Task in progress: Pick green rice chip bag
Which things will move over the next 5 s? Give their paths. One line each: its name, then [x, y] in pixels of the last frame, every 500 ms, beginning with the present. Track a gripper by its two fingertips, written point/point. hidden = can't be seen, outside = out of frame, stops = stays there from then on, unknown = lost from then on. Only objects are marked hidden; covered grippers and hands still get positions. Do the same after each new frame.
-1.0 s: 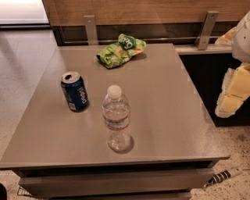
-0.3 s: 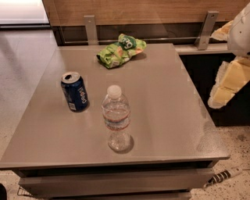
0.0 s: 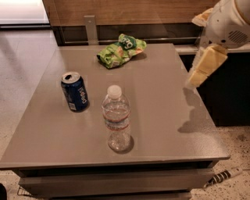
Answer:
robot gripper: [190, 87]/[189, 81] [163, 71]/[162, 64] [143, 64]/[143, 56] [138, 60]/[138, 51] [139, 59]/[139, 50] [141, 58]/[140, 49] [138, 58]/[137, 49] [129, 60]/[128, 50] [119, 63]/[118, 52] [114, 67]/[113, 55] [111, 69]/[110, 58]

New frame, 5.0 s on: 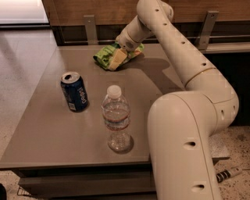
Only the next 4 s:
green rice chip bag: [118, 54] [118, 54] [118, 54] [118, 54] [118, 54] [118, 54] [118, 54] [116, 38] [116, 37]
robot gripper: [111, 69]/[110, 58] [111, 69]/[110, 60] [111, 69]/[110, 61] [111, 68]/[110, 62] [111, 68]/[110, 63] [111, 68]/[110, 63] [111, 68]/[110, 63] [108, 53]/[107, 48] [107, 52]/[106, 47]

